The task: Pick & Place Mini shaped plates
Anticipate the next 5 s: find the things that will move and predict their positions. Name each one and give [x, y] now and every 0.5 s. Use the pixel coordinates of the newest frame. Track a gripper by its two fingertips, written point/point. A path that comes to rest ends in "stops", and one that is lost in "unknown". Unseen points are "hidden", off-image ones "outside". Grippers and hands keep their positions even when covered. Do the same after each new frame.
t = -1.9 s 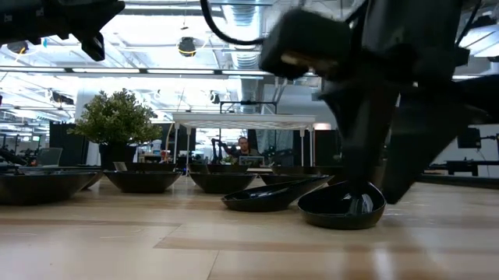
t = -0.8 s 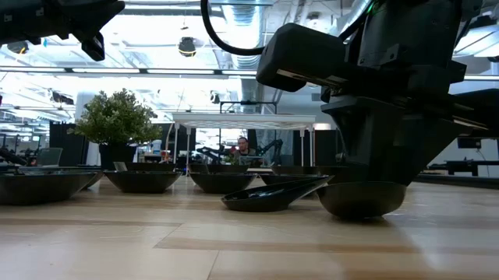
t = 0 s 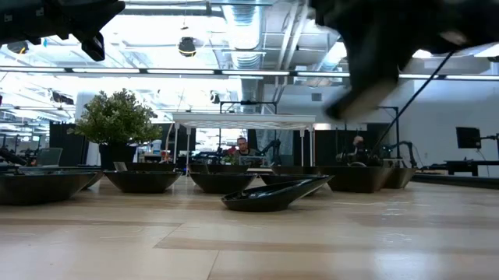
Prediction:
black spoon-shaped mini plate: [357, 101] [308, 16] [292, 51] [286, 90] [282, 107] [285, 109] stops
right gripper: [364, 101]/[373, 103] [314, 16]/[320, 17] [294, 51]/[299, 52] [288, 90]/[291, 91] [284, 106]/[288, 108] [288, 108]/[292, 110] [286, 112]/[291, 113] [285, 113]/[291, 114] [293, 105]/[297, 106] [310, 79]/[315, 81] [323, 56]/[329, 57]

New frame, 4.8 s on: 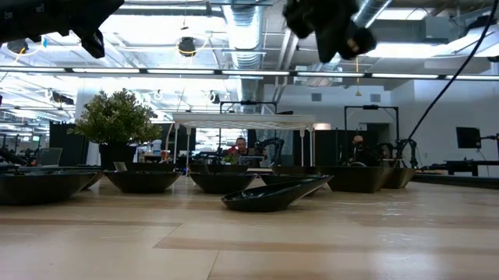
black spoon-shaped mini plate: [273, 195] [273, 195] [273, 195] [273, 195] [273, 195] [273, 195] [271, 196] [272, 197] [275, 197] [271, 62] [285, 33]
right gripper: [321, 61]/[327, 63] [326, 48]/[332, 49] [311, 67]/[325, 70] [283, 107]/[310, 116] [277, 148]/[311, 159] [283, 185]/[315, 194] [292, 194]/[312, 200] [301, 194]/[309, 198] [305, 193]/[311, 197] [298, 76]/[302, 78] [294, 37]/[298, 38]

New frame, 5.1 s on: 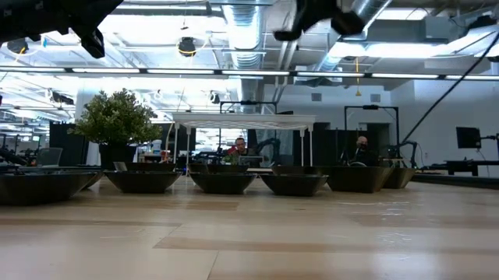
black spoon-shaped mini plate: [288, 34] [288, 67] [286, 90] [283, 97] [283, 101] [283, 103] [285, 105] [285, 105] [283, 105] [280, 105] [281, 108]
left gripper: [120, 0]/[123, 1] [120, 0]/[123, 1] [122, 0]/[126, 5] [127, 5]/[132, 13] [129, 7]/[134, 17] stops
right gripper: [293, 35]/[298, 36] [288, 67]/[292, 68] [281, 89]/[286, 90] [279, 97]/[283, 98] [280, 101]/[284, 102] [280, 103]/[285, 104] [284, 105]/[288, 106] [284, 105]/[288, 106] [281, 105]/[286, 105] stops

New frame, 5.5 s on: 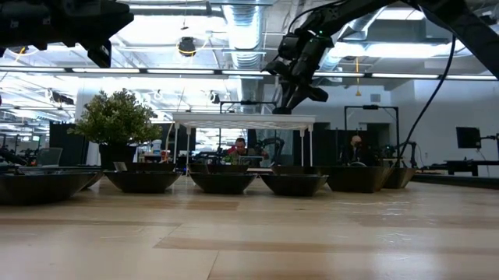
left gripper: [129, 7]/[134, 17] [129, 7]/[134, 17] [129, 7]/[134, 17] [129, 7]/[134, 17] [130, 5]/[134, 14] [131, 3]/[133, 7] stops
right gripper: [281, 108]/[288, 110] [284, 98]/[290, 100] [290, 84]/[297, 88] [297, 72]/[305, 75] [354, 116]/[361, 114] [388, 122]/[397, 122] [390, 143]/[399, 144] [393, 160]/[401, 162] [396, 163]/[403, 165] [398, 167]/[406, 168] [402, 170]/[410, 171]

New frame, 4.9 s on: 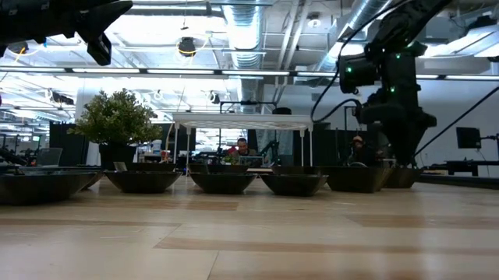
black square mini bowl: [398, 178] [403, 178] [404, 178] [404, 178] [398, 178] [370, 141] [310, 78] [262, 53] [247, 90] [247, 96] [246, 101]
right gripper: [401, 170]/[409, 170] [409, 172]/[416, 172] [412, 164]/[419, 163] [411, 176]/[423, 176] [407, 177]/[413, 177] [384, 144]/[389, 144] [322, 84]/[326, 85] [271, 62]/[274, 64] [253, 98]/[257, 100] [253, 103]/[257, 104] [252, 107]/[256, 108]

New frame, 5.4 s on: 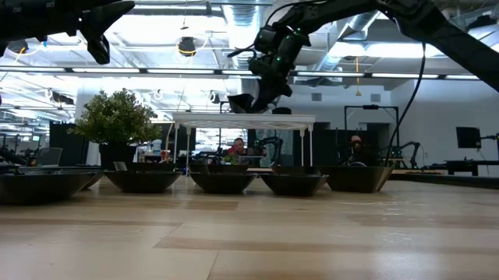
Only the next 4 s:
right gripper: [252, 110]/[256, 112] [252, 110]/[257, 111] [251, 109]/[257, 110] [256, 107]/[264, 108] [281, 100]/[292, 106] [306, 93]/[320, 103] [355, 149]/[370, 157] [361, 164]/[373, 169] [359, 176]/[367, 178]

